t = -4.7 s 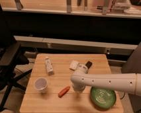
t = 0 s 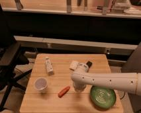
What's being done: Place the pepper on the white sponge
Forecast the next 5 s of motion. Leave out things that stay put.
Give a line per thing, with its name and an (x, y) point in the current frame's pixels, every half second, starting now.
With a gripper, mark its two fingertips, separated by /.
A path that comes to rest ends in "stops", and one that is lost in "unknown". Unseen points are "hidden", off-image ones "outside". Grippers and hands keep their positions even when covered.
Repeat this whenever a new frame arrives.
red-orange pepper: (64, 92) (65, 91) (66, 90) (67, 89) (68, 87) (69, 86) (70, 85) (71, 83) (72, 82) (73, 81) (74, 79)
robot's right gripper: (83, 92)/(75, 92) (79, 90)/(64, 91) (74, 90)/(59, 93) (73, 92)/(59, 94) (72, 92)/(61, 94) (68, 92)/(65, 93) (68, 89)/(67, 90) (69, 89)/(68, 89) (69, 86)/(68, 87) (70, 85)/(69, 85) (72, 83)/(71, 83)

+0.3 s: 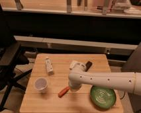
red-orange pepper: (64, 92) (65, 90) (66, 89) (67, 88) (68, 86) (69, 85) (70, 84) (71, 83) (72, 81) (73, 80) (74, 79)
robot's right gripper: (81, 91)/(66, 91) (75, 90)/(60, 92) (73, 91)/(59, 94) (73, 92)/(59, 94) (69, 92)/(63, 93) (67, 92)/(66, 92) (68, 89)/(67, 89) (69, 87)/(68, 87) (70, 85)/(69, 86) (71, 83)/(70, 83) (74, 82)/(73, 82)

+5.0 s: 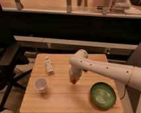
red-orange pepper: (74, 79) (75, 77) (75, 76) (75, 74) (76, 73) (76, 72) (77, 70) (77, 69) (77, 67) (78, 66) (78, 65)
robot's right gripper: (74, 82)/(73, 82) (77, 78)/(76, 78) (79, 76)/(78, 76) (80, 74)/(79, 74) (80, 71)/(79, 71) (80, 69)/(79, 69) (79, 68)/(78, 68) (79, 68)/(78, 68) stops

